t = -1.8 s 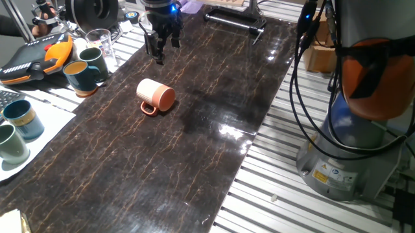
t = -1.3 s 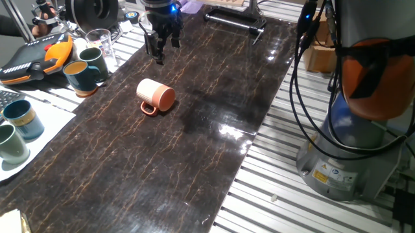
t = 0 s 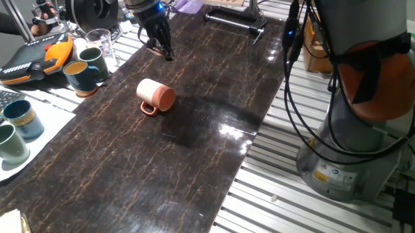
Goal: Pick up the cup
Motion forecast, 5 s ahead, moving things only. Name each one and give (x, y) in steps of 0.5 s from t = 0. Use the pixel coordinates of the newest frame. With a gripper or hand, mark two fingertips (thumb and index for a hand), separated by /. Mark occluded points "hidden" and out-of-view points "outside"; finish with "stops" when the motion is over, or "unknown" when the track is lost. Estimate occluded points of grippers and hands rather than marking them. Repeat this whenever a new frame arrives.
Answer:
black two-finger gripper: (170, 60)/(167, 44) (171, 60)/(168, 44) (170, 60)/(170, 45) (168, 60)/(169, 44) (157, 66)/(160, 50) (143, 77)/(146, 61) (139, 90)/(142, 73) (139, 95)/(142, 79) (139, 96)/(142, 80) (137, 102)/(143, 89) (140, 110)/(149, 103)
human hand: (45, 16)/(53, 10) (45, 14)/(53, 9) outside outside (34, 4)/(41, 2) (30, 8)/(37, 5) outside (28, 5)/(34, 3) outside outside (23, 5)/(31, 2)

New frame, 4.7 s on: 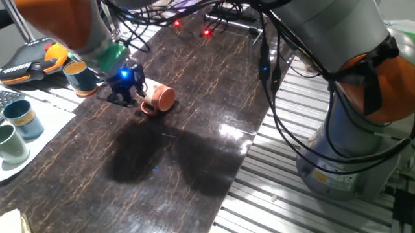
pink and cream mug: (156, 96) (156, 96) (156, 96) (156, 96) (156, 95) (158, 93) (160, 92) (160, 90) (155, 82) (158, 71) (166, 59)
black two-finger gripper: (136, 106)/(144, 95) (143, 113)/(152, 108) (144, 115)/(152, 109) (146, 115)/(153, 109) (147, 113)/(154, 108) (151, 110)/(154, 106) (153, 107)/(155, 104) (152, 106)/(154, 103) (151, 100)/(153, 98) (152, 90)/(154, 88) (158, 80)/(160, 77)
human hand: outside (23, 5)/(31, 2) (25, 7)/(37, 4) (26, 9)/(40, 6) (27, 10)/(41, 6) (29, 10)/(42, 6) (30, 10)/(43, 6) (32, 8)/(43, 5) (31, 5)/(41, 3) (29, 1)/(36, 0) outside

